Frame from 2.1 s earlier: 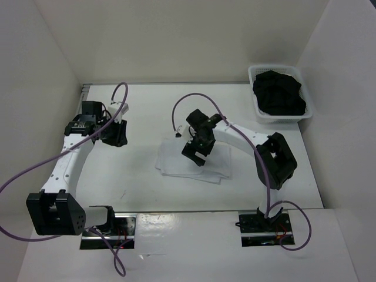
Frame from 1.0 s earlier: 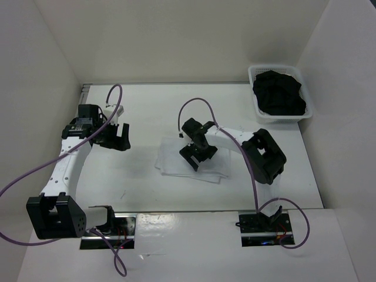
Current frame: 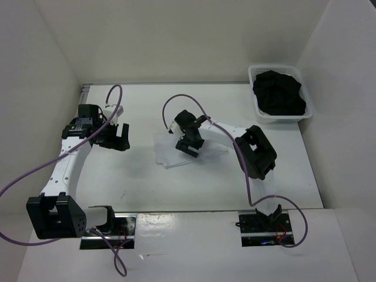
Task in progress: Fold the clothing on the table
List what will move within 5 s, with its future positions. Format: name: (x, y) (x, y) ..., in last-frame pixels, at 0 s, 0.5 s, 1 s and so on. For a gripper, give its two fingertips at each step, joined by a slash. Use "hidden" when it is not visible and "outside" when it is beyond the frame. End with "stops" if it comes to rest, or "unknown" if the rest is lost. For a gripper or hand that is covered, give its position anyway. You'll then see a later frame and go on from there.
white folded garment: (189, 147) (188, 146) (188, 144) (189, 144) (189, 144) (188, 144) (185, 145) (182, 146) stops
robot's left gripper: (111, 142)/(129, 146) (120, 141)/(136, 145) (139, 134)/(147, 135) (147, 135)/(154, 136) (150, 133)/(156, 134) (155, 137)/(156, 137) (150, 142)/(150, 142) (147, 146)/(147, 146) stops
robot's right gripper: (196, 154)/(203, 138) (189, 137)/(198, 120) (218, 135)/(231, 121) (224, 134)/(238, 122) (223, 135)/(237, 122) (223, 135)/(237, 122) (214, 145)/(228, 137) (210, 150)/(222, 145) (217, 132)/(229, 130) (215, 136)/(226, 135) (209, 135)/(219, 135)

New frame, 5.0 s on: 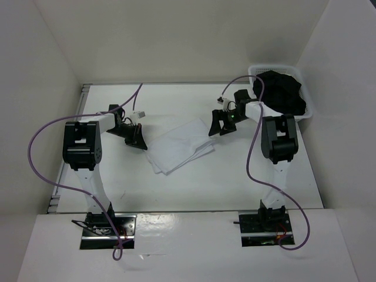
white folded garment: (180, 146) (180, 147) (179, 148) (179, 149) (178, 150) (177, 149) (175, 149) (173, 149) (172, 152) (171, 154) (169, 156)
robot's right gripper: (209, 135)/(219, 135) (204, 138)/(214, 137) (202, 143)/(210, 142) (200, 145)/(208, 144) (205, 149)/(208, 149) (209, 147)/(209, 147) (204, 134)/(204, 134) (187, 136)/(187, 136) (172, 141)/(172, 141) (172, 159)/(172, 159) (172, 160)/(172, 160)

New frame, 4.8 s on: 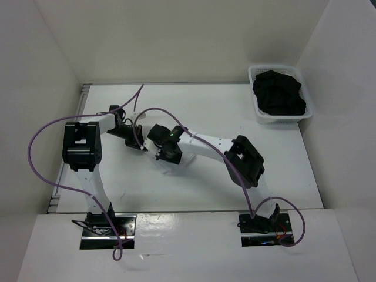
white folded garment: (170, 156) (168, 155) (166, 155) (165, 155) (163, 155) (163, 155) (163, 155) (176, 163) (188, 168) stops
robot's left gripper: (147, 150)/(147, 150) (147, 150)/(147, 150) (147, 150)/(147, 150) (144, 148)/(145, 148) (106, 127)/(121, 129) (145, 131)/(157, 139) (155, 144)/(166, 153) (160, 152)/(170, 162) (182, 158)/(189, 172) (166, 116)/(180, 131) (92, 139)/(112, 139)
robot's right gripper: (176, 162)/(176, 162) (164, 157)/(164, 157) (160, 169)/(163, 156) (154, 165)/(159, 148) (196, 140)/(207, 125) (222, 145)/(235, 133) (233, 143)/(248, 133) (232, 143)/(247, 134) (237, 142)/(253, 134) (241, 140)/(258, 133) (269, 136)/(290, 136)

